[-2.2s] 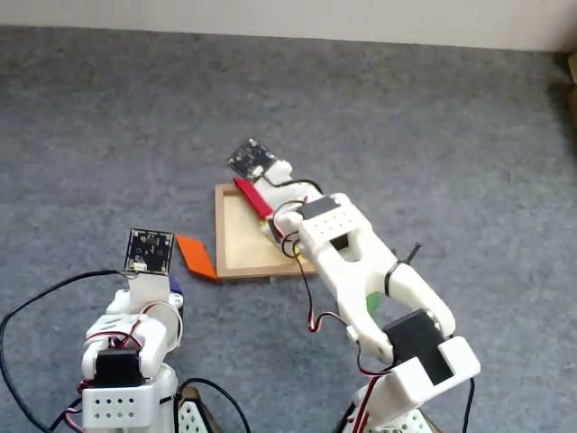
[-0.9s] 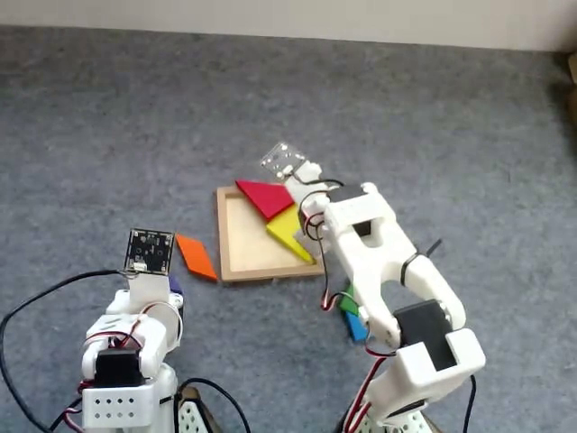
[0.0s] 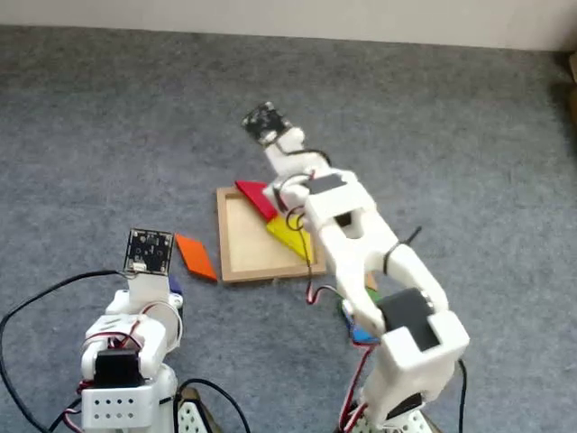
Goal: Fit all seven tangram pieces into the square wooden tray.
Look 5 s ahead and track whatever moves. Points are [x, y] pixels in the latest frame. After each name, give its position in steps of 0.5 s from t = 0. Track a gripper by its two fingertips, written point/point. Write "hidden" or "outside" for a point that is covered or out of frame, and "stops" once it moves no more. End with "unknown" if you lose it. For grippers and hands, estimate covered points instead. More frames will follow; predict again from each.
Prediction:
large red triangle: [268, 197] [256, 205] [256, 205] [258, 204] [261, 204] [268, 204] [273, 205] stops
right gripper: [285, 209]/[294, 204] [270, 224]/[278, 217] [277, 226]/[286, 220] [283, 225]/[291, 219] [267, 230]/[276, 224] [272, 229]/[281, 224] [290, 231]/[299, 226] [308, 252]/[326, 249] [326, 281]/[361, 280] [336, 295]/[380, 299] [341, 293]/[380, 300]

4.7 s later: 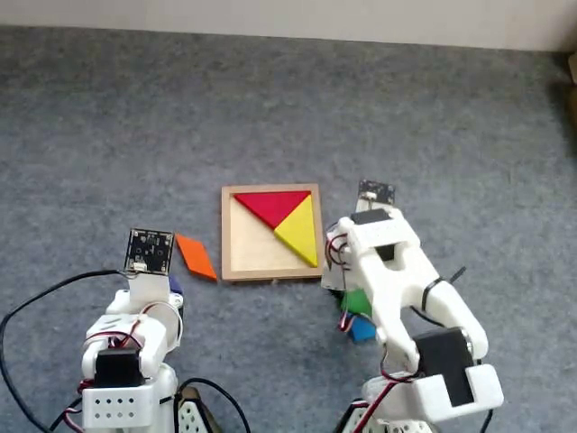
green square: [361, 300] [364, 300] [363, 278] [297, 245] [271, 238] [271, 247] stops
right gripper: [335, 292]/[380, 300] [344, 293]/[380, 300] [346, 281]/[380, 279] [287, 257]/[314, 241] [263, 253]/[288, 231] [261, 263]/[288, 239] [296, 258]/[329, 241] [330, 253]/[370, 244] [339, 299]/[371, 285] [349, 345]/[372, 327] [331, 312]/[354, 299]

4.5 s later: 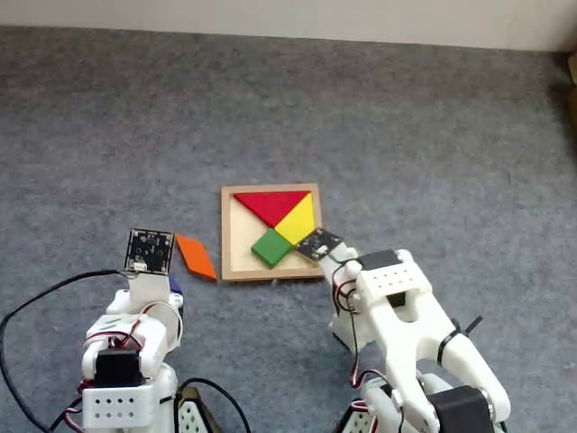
small blue triangle: hidden hidden hidden [306, 233] hidden hidden hidden hidden hidden [300, 261] [300, 261]
right gripper: [349, 345]/[372, 327] [331, 312]/[354, 299] [313, 278]/[335, 270] [296, 244]/[316, 242] [294, 237]/[311, 244] [290, 235]/[307, 246] [289, 243]/[306, 254] [291, 253]/[307, 262] [292, 255]/[308, 261] [298, 253]/[310, 255] [302, 266]/[313, 263]

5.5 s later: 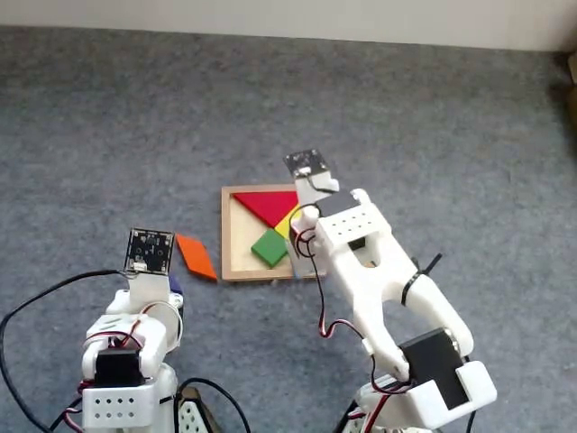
right gripper: [303, 278]/[314, 274] [301, 271]/[311, 267] [297, 263]/[308, 259] [294, 250]/[305, 247] [302, 243]/[313, 240] [309, 243]/[320, 241] [301, 263]/[312, 260] [287, 275]/[298, 272] [285, 275]/[297, 271] [287, 273]/[299, 268] [288, 270]/[302, 266]

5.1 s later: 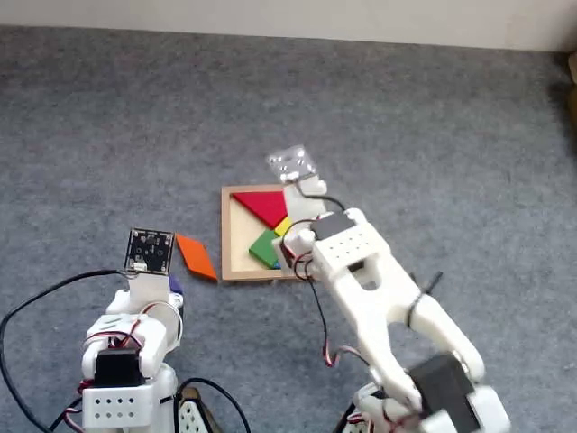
right gripper: [288, 270]/[302, 265] [338, 269]/[372, 263] [346, 280]/[377, 273] [347, 279]/[377, 271] [352, 276]/[381, 269] [355, 278]/[380, 270] [357, 281]/[376, 272] [341, 271]/[359, 263] [324, 263]/[339, 254] [308, 259]/[313, 245] [291, 254]/[288, 237]

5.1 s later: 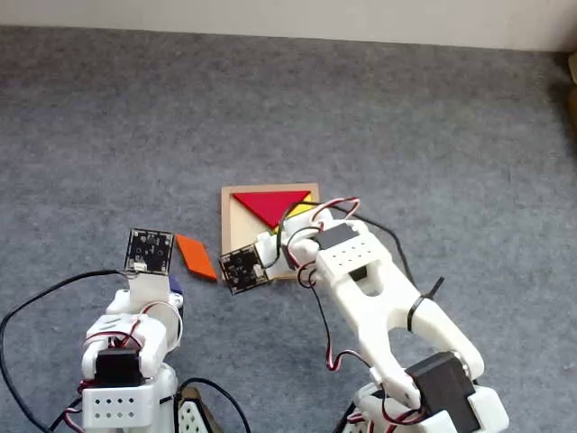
small tan triangle: hidden hidden hidden [280, 241] [280, 241] hidden hidden [296, 286] stops
right gripper: [288, 253]/[283, 235] [285, 253]/[282, 235] [283, 253]/[281, 232] [292, 249]/[304, 231] [299, 248]/[323, 235] [288, 256]/[308, 246] [281, 265]/[301, 254] [284, 271]/[306, 259] [293, 290]/[312, 279] [296, 294]/[312, 284] [294, 290]/[309, 281]

